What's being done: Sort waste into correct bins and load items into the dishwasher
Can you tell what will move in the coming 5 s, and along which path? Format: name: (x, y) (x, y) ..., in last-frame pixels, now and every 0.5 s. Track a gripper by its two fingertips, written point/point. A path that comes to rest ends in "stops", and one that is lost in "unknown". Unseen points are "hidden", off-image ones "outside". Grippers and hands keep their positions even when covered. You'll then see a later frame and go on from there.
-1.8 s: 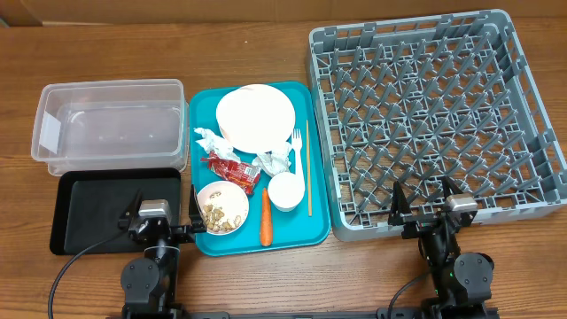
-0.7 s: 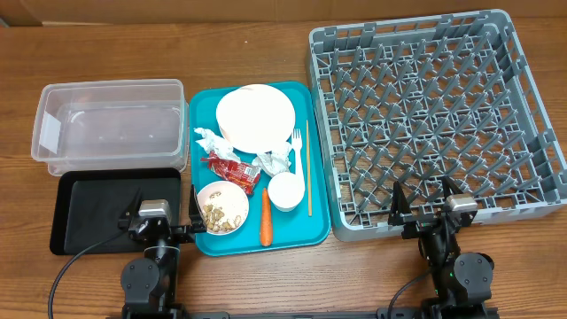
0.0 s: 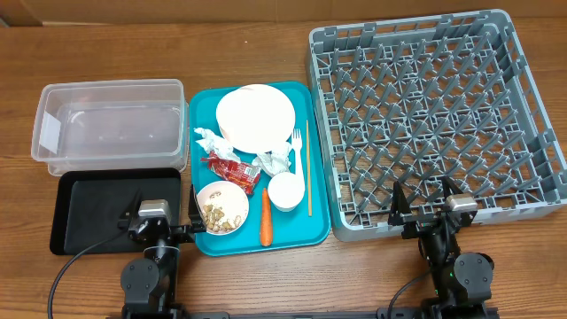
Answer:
white cup: (285, 191) (285, 191) (285, 191) (285, 191) (286, 190) (286, 190) (287, 190) (274, 171) (257, 149) (238, 137) (246, 142)
robot's left gripper: (142, 189)/(190, 186) (142, 189)/(192, 188) (129, 168)/(188, 173) (196, 157)/(225, 153) (231, 187)/(255, 184) (250, 181)/(275, 179) (262, 192)/(278, 191) (257, 164)/(258, 164) (248, 151)/(248, 151) (213, 132)/(213, 132) (227, 140)/(227, 140)
robot's right gripper: (397, 183)/(443, 177) (397, 183)/(443, 177) (397, 183)/(443, 177) (397, 183)/(443, 177) (397, 183)/(443, 177) (397, 183)/(443, 177) (397, 183)/(443, 177) (397, 183)/(443, 177) (397, 183)/(443, 177) (384, 192)/(423, 176) (355, 176)/(379, 154)

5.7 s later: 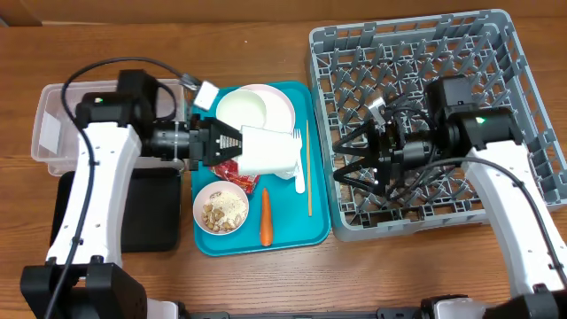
white cup: (267, 151) (277, 154) (285, 157) (286, 160) (286, 161) (285, 161) (285, 161) (286, 161) (287, 161) (288, 161) (291, 154)
robot's left gripper: (257, 143)/(257, 143) (273, 146)/(273, 146) (275, 146)/(275, 146) stops
robot's right gripper: (337, 177)/(334, 148) (310, 194)/(299, 161) (304, 196)/(290, 159) (299, 184)/(286, 148) (298, 183)/(286, 151) (297, 180)/(287, 152) (296, 181)/(286, 152) (286, 196)/(274, 163) (285, 199)/(273, 169) (293, 188)/(282, 159) (293, 184)/(283, 160)

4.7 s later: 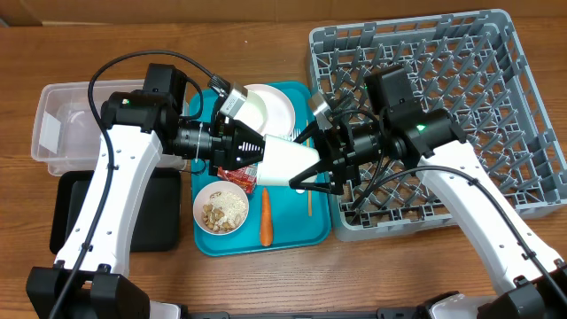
white cup: (288, 161) (293, 149) (299, 137) (332, 127) (377, 122) hidden (402, 170) (394, 176) (388, 178) stops
robot's left gripper: (276, 149)/(276, 149) (274, 144)/(276, 155) (264, 142)/(268, 153) (259, 147)/(265, 155) (258, 147)/(264, 155) (258, 148)/(264, 155) (257, 152)/(263, 158) (256, 153)/(263, 160) (254, 151)/(265, 163) (250, 145)/(265, 155) (227, 140)/(263, 141)
robot's right gripper: (293, 186)/(283, 160) (294, 183)/(284, 158) (310, 161)/(304, 138) (335, 131)/(348, 123) (397, 142)/(426, 143) (399, 158)/(429, 161) (388, 166)/(418, 169) (384, 174)/(412, 177) (373, 178)/(417, 183) (372, 153)/(420, 156) (370, 154)/(417, 158)

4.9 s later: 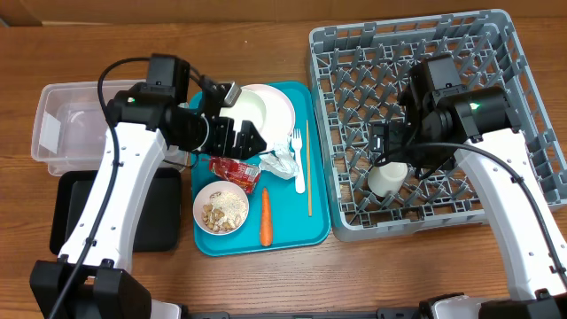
crumpled white napkin: (278, 162) (278, 162) (279, 163) (281, 165) (283, 166) (285, 169) (288, 171) (259, 165) (202, 150) (145, 135) (119, 132)
robot's left gripper: (230, 142)/(265, 144) (233, 142)/(275, 141) (257, 161)/(299, 157) (271, 163)/(289, 161) (268, 164)/(293, 160) (276, 164)/(290, 162) (283, 164)/(283, 164) (304, 142)/(304, 142) (221, 87)/(221, 87) (120, 113)/(120, 113) (111, 133)/(112, 133)

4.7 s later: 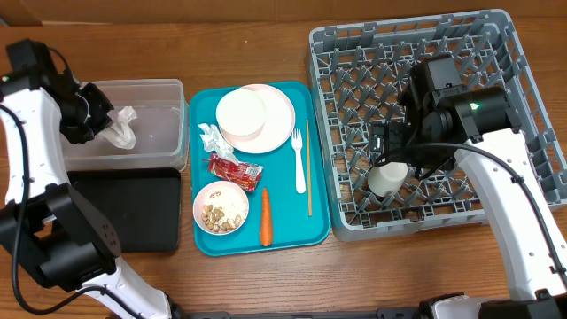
crumpled white napkin: (119, 128) (120, 136) (121, 144) (121, 152) stops
crumpled white napkin: (215, 144) (215, 144) (215, 144) (215, 144) (215, 144) (216, 145) (220, 148) (225, 155) (229, 151) (221, 135) (194, 129)
clear plastic bin: (111, 125) (109, 129) (108, 133) stops
robot's left gripper: (111, 122)/(111, 122) (102, 152)/(116, 140) (74, 132)/(108, 102) (142, 130)/(171, 112) (219, 130)/(219, 130) (217, 147)/(247, 143) (218, 158)/(246, 154) (218, 149)/(240, 146) (226, 153)/(226, 153) (220, 124)/(220, 124) (193, 114)/(193, 114)

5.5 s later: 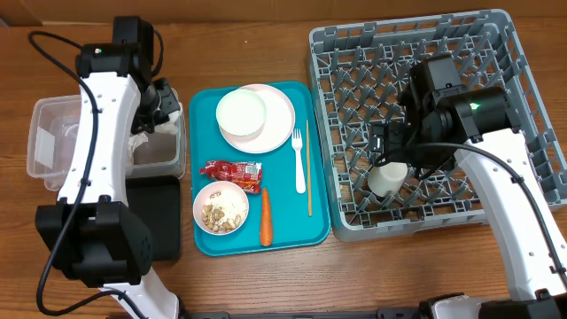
crumpled white napkin: (167, 123) (170, 135) (164, 148) (164, 146) (164, 145) hidden (163, 141) stops
robot's left gripper: (158, 122)/(158, 122) (163, 150)/(163, 150) (153, 152)/(161, 147) (145, 159)/(171, 145) (155, 140)/(191, 126) (198, 156)/(244, 151) (224, 170)/(267, 170) (228, 167)/(269, 168) (229, 169)/(269, 170) (230, 170)/(269, 171) (236, 173)/(263, 173)

